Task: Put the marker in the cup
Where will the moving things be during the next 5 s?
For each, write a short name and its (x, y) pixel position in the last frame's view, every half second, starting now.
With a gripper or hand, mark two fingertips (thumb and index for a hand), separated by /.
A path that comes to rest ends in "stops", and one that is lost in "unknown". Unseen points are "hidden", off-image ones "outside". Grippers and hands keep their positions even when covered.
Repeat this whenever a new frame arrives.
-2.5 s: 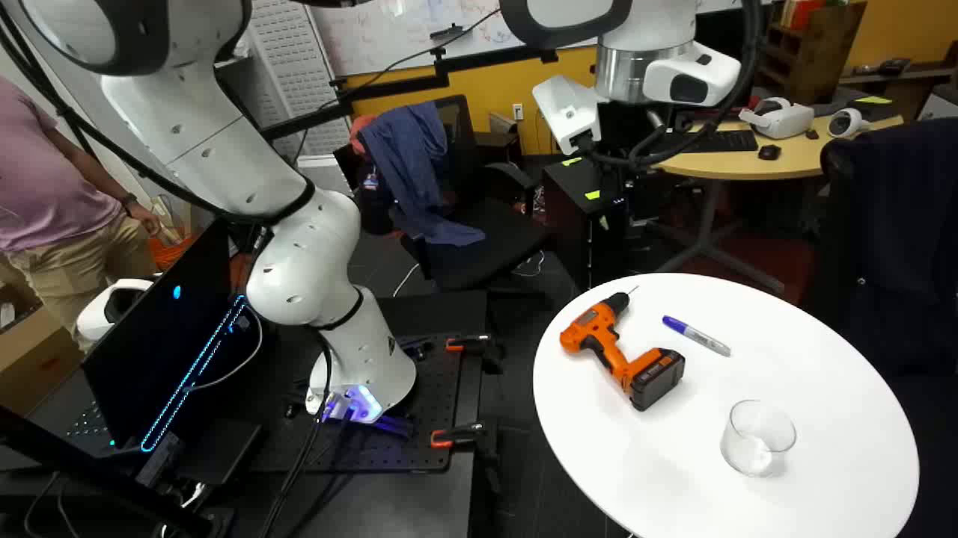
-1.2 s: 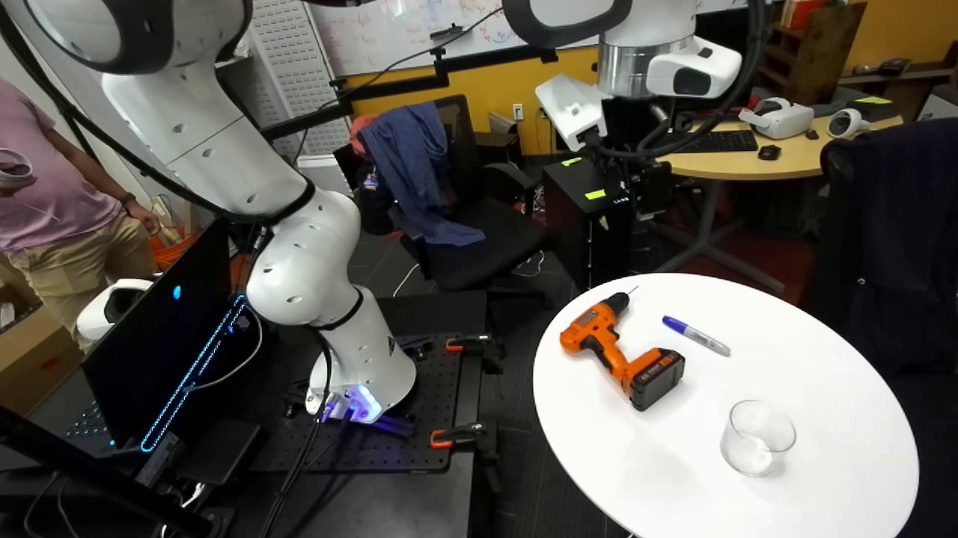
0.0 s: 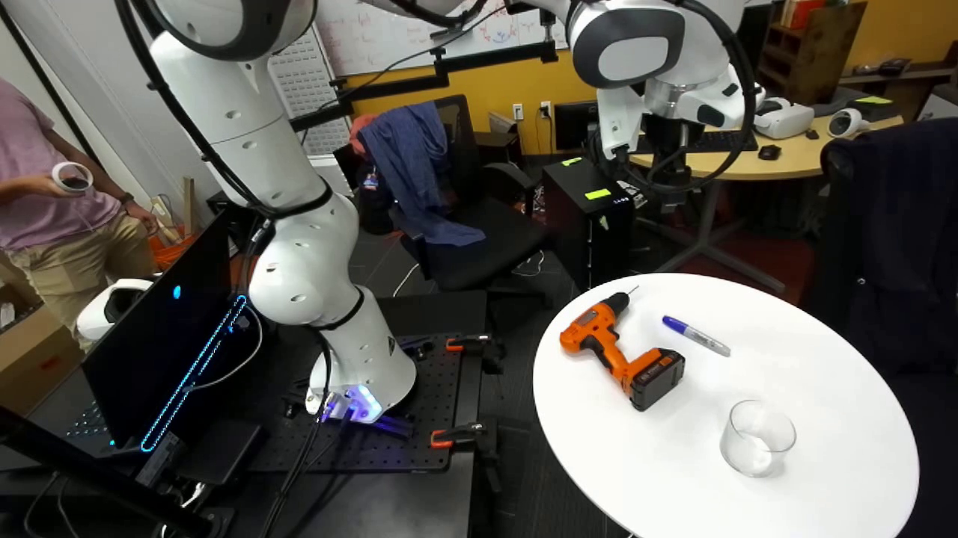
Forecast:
human hand on the left: (64, 184)/(81, 193) (80, 196)/(88, 212) (86, 203)/(90, 219) outside outside outside outside outside outside outside outside
gripper: (669, 209)/(659, 172) (676, 232)/(677, 198) (687, 252)/(691, 218) (689, 260)/(694, 227) (690, 270)/(695, 237) (701, 295)/(706, 263) (702, 308)/(711, 279) (697, 309)/(711, 282) (702, 323)/(717, 296) (698, 339)/(713, 312) (694, 342)/(709, 316)

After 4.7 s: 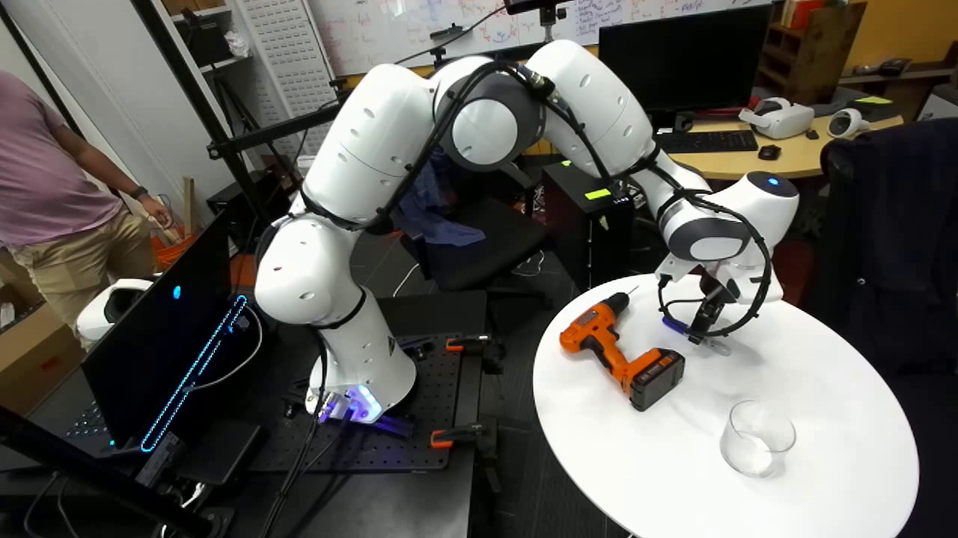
blue-capped marker: (696, 335) (697, 335) (697, 336) (699, 334) (708, 330) (719, 325) (733, 328) (748, 340) (759, 355) (758, 367) (748, 381)
gripper: (696, 341)/(711, 314) (695, 342)/(707, 320) (694, 342)/(704, 325) (698, 339)/(703, 330) (703, 337)/(706, 331) (719, 332)/(722, 326) (730, 332)/(735, 326) (746, 346)/(753, 341) (756, 361)/(765, 356) (754, 372)/(766, 369) (743, 385)/(756, 383)

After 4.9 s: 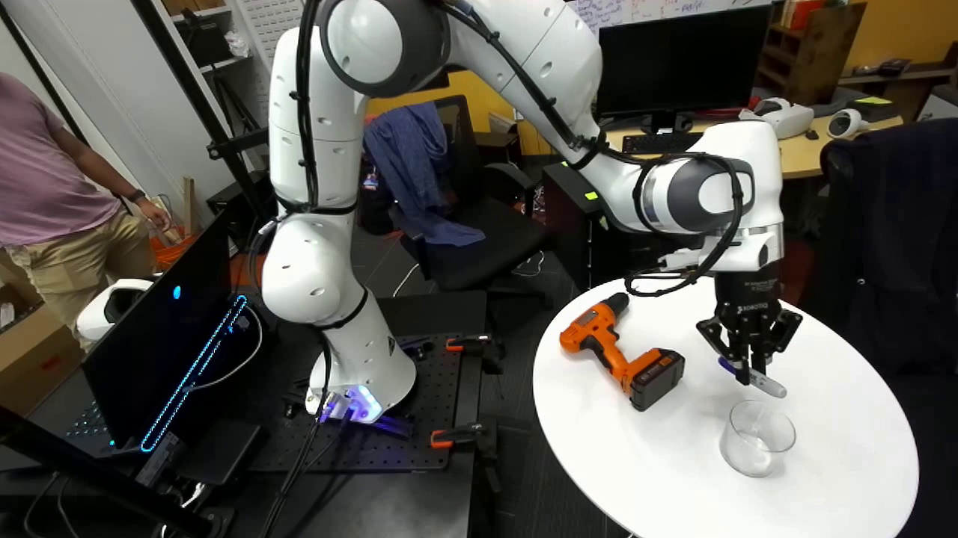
blue-capped marker: (751, 377) (741, 392) (747, 403) (761, 409) (781, 416) (796, 423) (799, 425) (791, 427) (775, 435) (765, 442) (765, 442)
gripper: (746, 381)/(759, 379) (733, 397)/(747, 397) (736, 406)/(752, 407) (752, 411)/(768, 413) (772, 421)/(789, 423) (793, 430)/(810, 431) (793, 431)/(809, 432) (782, 432)/(797, 433) (768, 431)/(797, 433) (752, 421)/(815, 426) (763, 410)/(831, 413)

